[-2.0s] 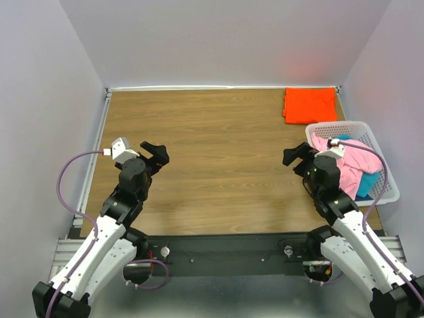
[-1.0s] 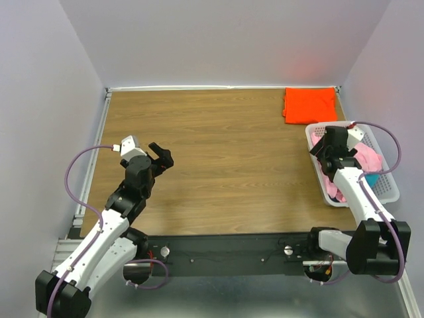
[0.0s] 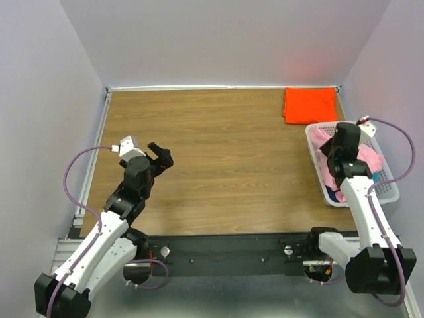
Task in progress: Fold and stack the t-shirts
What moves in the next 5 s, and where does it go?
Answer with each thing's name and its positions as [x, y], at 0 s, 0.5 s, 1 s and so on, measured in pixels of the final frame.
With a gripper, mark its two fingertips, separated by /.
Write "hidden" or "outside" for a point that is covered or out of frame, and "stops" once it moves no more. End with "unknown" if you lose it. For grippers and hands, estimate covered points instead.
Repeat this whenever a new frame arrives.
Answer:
pink t-shirt: [344, 162] [335, 128] [291, 97] [244, 111] [229, 156] [231, 157] [231, 157] [231, 157] [228, 149] [220, 132] [213, 147]
robot's left gripper: [149, 160]/[167, 150] [149, 162]/[168, 152] [150, 163]/[169, 153] [152, 165]/[170, 154] [156, 169]/[173, 158] [169, 173]/[187, 164] [185, 162]/[187, 161] [186, 158]/[186, 158] [184, 151]/[184, 151] [157, 114]/[157, 114] [110, 129]/[110, 129]
robot's right gripper: [330, 144]/[330, 144] [349, 84]/[349, 84] [307, 53]/[307, 53] [244, 67]/[244, 67] [258, 139]/[264, 140] [266, 147]/[286, 151] [245, 153]/[262, 146] [236, 153]/[246, 143] [243, 145]/[243, 145] [278, 105]/[278, 105] [316, 107]/[316, 107]

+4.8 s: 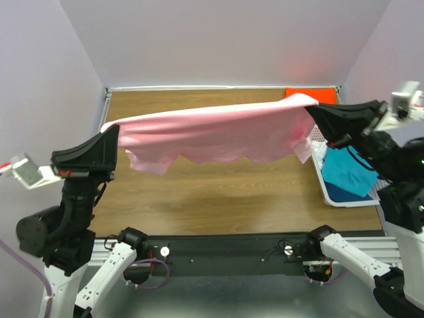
pink t-shirt: [213, 134] [212, 166] [227, 147] [233, 140] [233, 140] [233, 140] [233, 140] [231, 138] [227, 124] [222, 121] [217, 109]
robot's left gripper: [115, 122]/[115, 122] [134, 99]/[135, 98] [149, 141]/[168, 131] [165, 156]/[184, 148] [180, 174]/[198, 167] [185, 166]/[192, 162] [188, 164]/[188, 164] [186, 159]/[186, 159] [163, 102]/[163, 102] [123, 68]/[123, 68] [148, 18]/[148, 18]
robot's right gripper: [307, 101]/[307, 101] [280, 94]/[280, 94] [255, 136]/[276, 136] [253, 148]/[273, 148] [270, 158]/[290, 167] [273, 161]/[291, 172] [277, 158]/[292, 169] [279, 159]/[279, 159] [302, 105]/[302, 105] [329, 62]/[329, 62] [292, 35]/[292, 35]

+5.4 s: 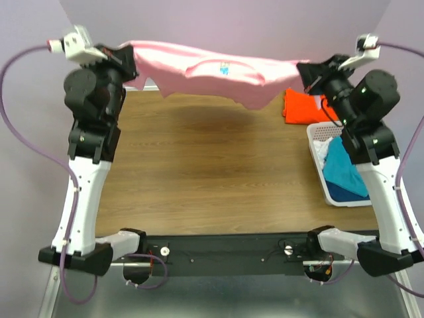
pink t-shirt: [215, 75] [208, 128] [201, 181] [202, 187] [208, 175] [211, 163] [208, 154] stops
robot's left gripper: [130, 46]/[130, 46] [129, 154]/[138, 147] [118, 154]/[134, 139] [143, 174]/[158, 162] [145, 159]/[160, 148] [163, 125]/[179, 117] [164, 110]/[180, 104] [162, 103]/[181, 95] [181, 195]/[200, 187] [183, 220]/[200, 206] [176, 211]/[184, 198]
robot's right gripper: [297, 64]/[297, 64] [227, 197]/[239, 195] [218, 184]/[237, 180] [214, 142]/[234, 141] [218, 133]/[236, 133] [236, 125]/[253, 128] [240, 127]/[258, 131] [251, 121]/[271, 125] [267, 140]/[286, 148] stops

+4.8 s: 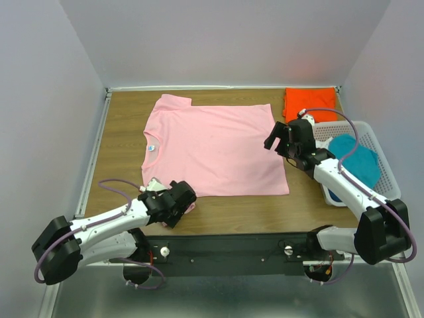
pink t-shirt: [209, 154] [209, 154] [209, 153] [210, 152] [210, 151] [211, 150] [211, 146] [211, 142] [211, 140] stops
robot's left gripper: [179, 216]/[192, 200] [174, 200]/[174, 200] [176, 198]/[176, 198] [177, 193]/[177, 193] [175, 189]/[175, 189] [174, 183]/[174, 183] [174, 169]/[174, 169] [174, 155]/[174, 155] [172, 146]/[172, 146] [174, 139]/[174, 139] [161, 138]/[178, 128]
robot's right gripper: [266, 141]/[286, 149] [268, 142]/[287, 150] [273, 166]/[291, 176] [272, 185]/[290, 196] [277, 188]/[285, 192] [281, 189]/[281, 189] [278, 173]/[278, 173] [277, 160]/[277, 160] [276, 153]/[276, 153] [275, 150]/[275, 150] [269, 140]/[288, 149]

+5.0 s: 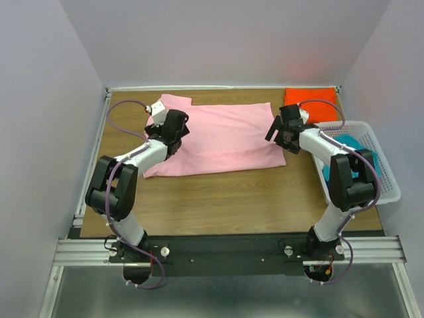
pink t-shirt: [211, 138] [211, 138] [211, 138] [211, 147] [207, 162] stops
robot's left gripper: [161, 138]/[178, 128] [166, 147]/[184, 137] [164, 153]/[181, 143] [163, 167]/[178, 155] [157, 183]/[173, 169] [152, 128]/[168, 113] [144, 98]/[161, 88] [146, 116]/[159, 110] [152, 118]/[156, 117] [156, 117]/[156, 117] [158, 114]/[158, 114]
robot's right gripper: [269, 140]/[288, 149] [254, 148]/[271, 154] [247, 145]/[265, 151] [251, 157]/[268, 162] [253, 166]/[270, 172] [253, 145]/[271, 150] [250, 140]/[268, 145] [250, 142]/[268, 147] [250, 143]/[268, 148] [250, 136]/[268, 141] [249, 109]/[267, 113]

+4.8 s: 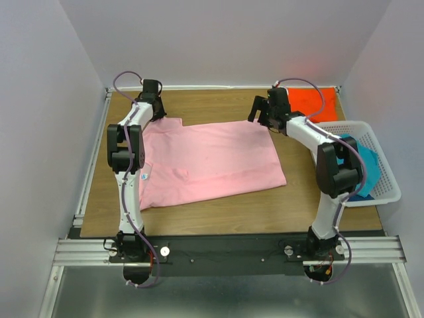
robot's left gripper: [159, 117]/[159, 117] [158, 105]/[158, 105] [160, 103]/[160, 103] [162, 113]/[162, 113] [159, 113]/[159, 113] [156, 130]/[156, 130] [150, 136]/[150, 136] [152, 149]/[152, 149] [149, 163]/[153, 160] [137, 166]/[152, 153] [139, 144]/[155, 132]
robot's right gripper: [249, 118]/[268, 123] [251, 110]/[269, 113] [256, 114]/[269, 116] [263, 119]/[264, 119] [261, 119]/[261, 119] [266, 128]/[266, 128] [270, 134]/[270, 134] [272, 135]/[272, 135] [272, 146]/[276, 146] [262, 142]/[282, 146] [188, 150]/[199, 142]

